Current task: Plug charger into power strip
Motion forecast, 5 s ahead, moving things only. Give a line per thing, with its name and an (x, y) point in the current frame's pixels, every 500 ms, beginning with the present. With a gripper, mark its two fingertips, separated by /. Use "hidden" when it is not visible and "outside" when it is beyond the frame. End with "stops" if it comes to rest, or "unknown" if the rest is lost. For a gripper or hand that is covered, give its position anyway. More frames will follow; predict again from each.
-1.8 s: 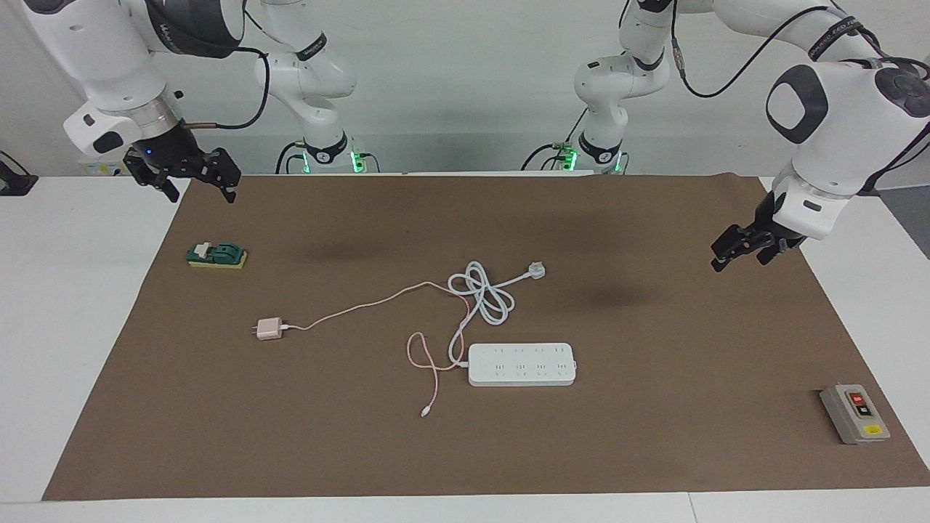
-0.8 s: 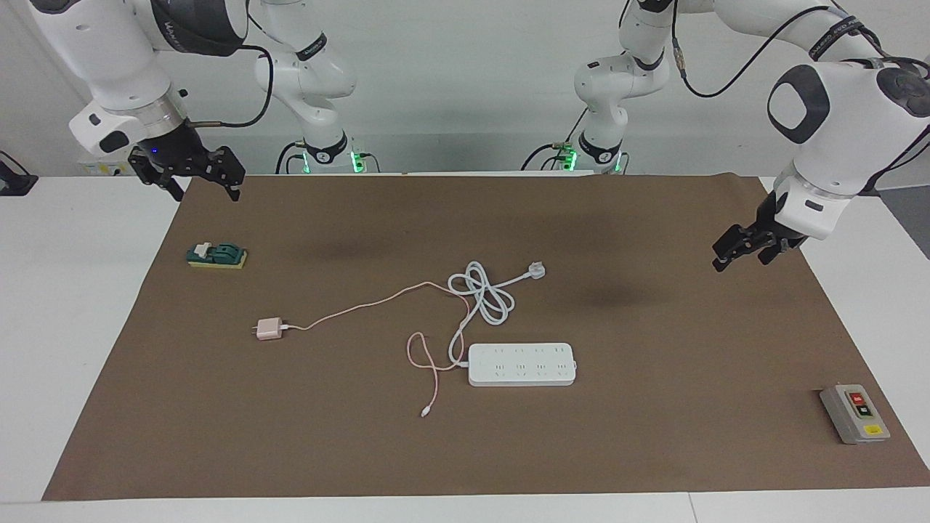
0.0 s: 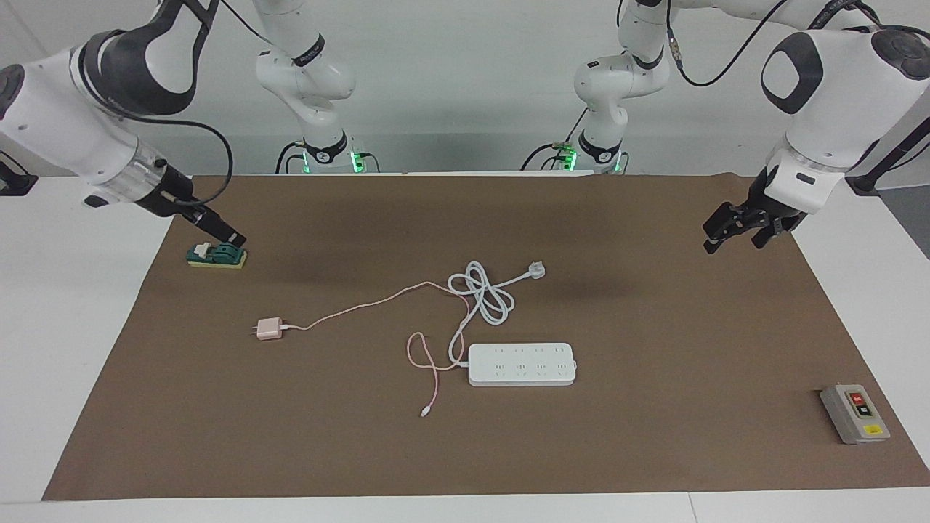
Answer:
pink charger with cable: (269, 328) (269, 328) (269, 328) (269, 328) (269, 328) (269, 328) (269, 326) (269, 325) (287, 323) (353, 311) (438, 297)
robot's left gripper: (711, 249)/(755, 243) (657, 256)/(693, 243) (626, 265)/(660, 252) (609, 253)/(637, 242) (587, 246)/(618, 238) (589, 243)/(619, 236) (593, 241)/(622, 234) (600, 235)/(618, 238) (586, 240)/(601, 256) (565, 240)/(575, 264) (557, 262)/(558, 285)
robot's right gripper: (217, 222)/(241, 241) (243, 255)/(247, 288) (250, 284)/(248, 319) (258, 297)/(257, 331) (267, 306)/(265, 340) (272, 311)/(270, 344) (274, 319)/(273, 339) (274, 321)/(273, 338) (287, 319)/(287, 339) (350, 301)/(350, 322) (441, 290)/(444, 312)

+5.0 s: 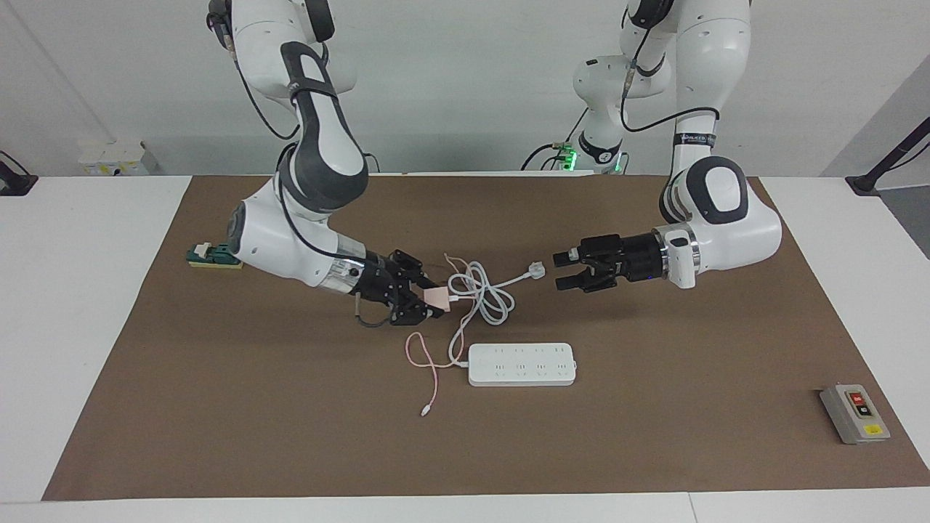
pink charger with cable: (436, 298) (476, 288) (494, 289) (498, 288) (498, 289) (498, 289) (499, 289) (502, 289) (520, 292) (584, 285) (609, 290)
robot's left gripper: (557, 261)/(559, 283) (539, 282)/(537, 302) (519, 286)/(520, 307) (510, 278)/(511, 299) (502, 271)/(503, 291) (499, 272)/(500, 289) (497, 275)/(498, 287) (498, 279)/(498, 286) (517, 278)/(517, 286) (581, 268)/(585, 279) (618, 273)/(627, 284)
robot's right gripper: (438, 291)/(441, 313) (476, 283)/(481, 303) (493, 285)/(496, 305) (498, 282)/(501, 302) (497, 282)/(501, 303) (497, 282)/(501, 303) (497, 282)/(501, 303) (498, 282)/(501, 302) (485, 276)/(489, 315) (414, 290)/(411, 333) (345, 285)/(352, 322)

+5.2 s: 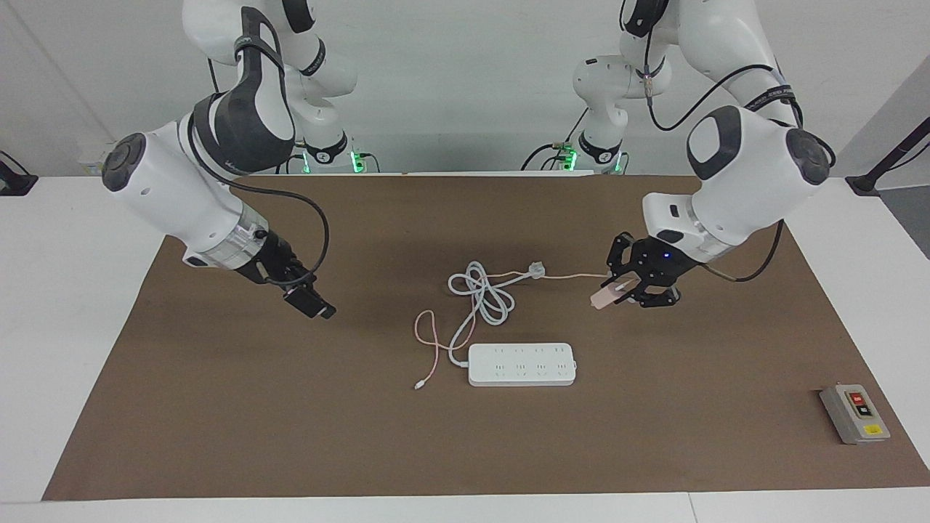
pink charger with cable: (606, 296) (617, 315) (604, 320) (577, 333) (578, 340) (574, 343) (566, 344) stops
robot's left gripper: (607, 288)/(617, 300) (623, 309)/(632, 322) (610, 315)/(617, 327) (581, 327)/(586, 340) (587, 335)/(591, 347) (584, 340)/(588, 352) (575, 340)/(578, 352) stops
robot's right gripper: (309, 283)/(328, 311) (253, 277)/(292, 290) (198, 245)/(249, 245) (192, 200)/(245, 198) (185, 199)/(238, 199) stops

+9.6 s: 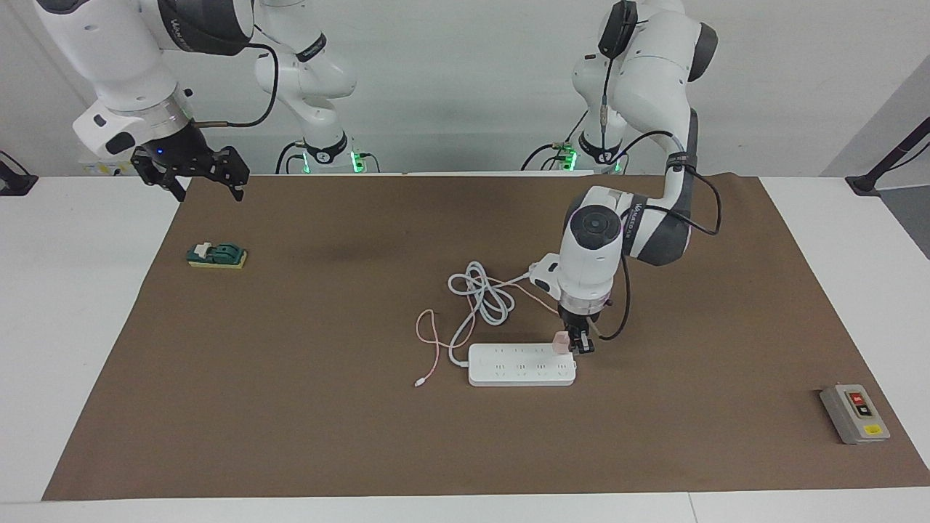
robot's left gripper: (570, 337)/(573, 349) (568, 336)/(572, 348) (567, 337)/(571, 349) (567, 337)/(571, 349) (566, 339)/(570, 350) (567, 339)/(570, 351) (566, 340)/(570, 352) (566, 340)/(570, 352) (565, 318)/(583, 357) (600, 266)/(637, 301) (684, 213)/(734, 218)

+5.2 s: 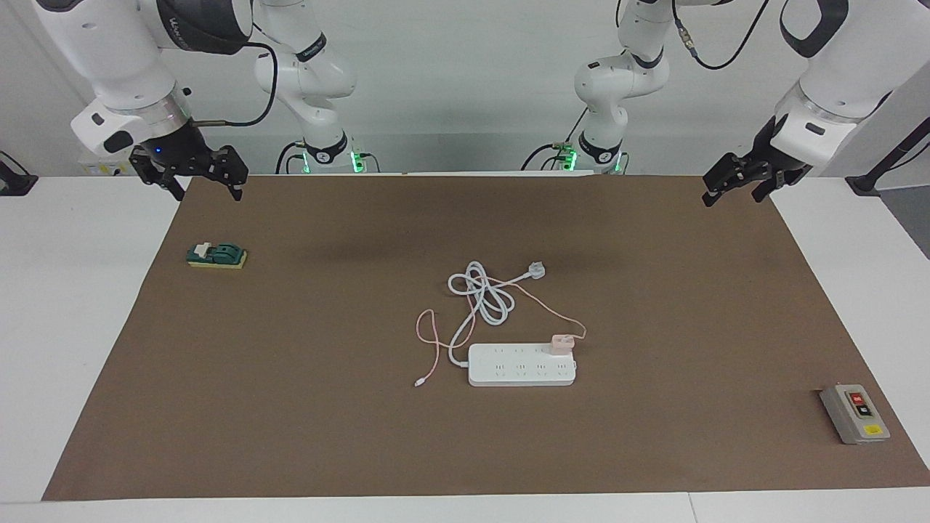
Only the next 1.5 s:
robot's left gripper: (708, 203)/(754, 199) (692, 182)/(737, 176) (689, 175)/(735, 170) (686, 189)/(732, 186)

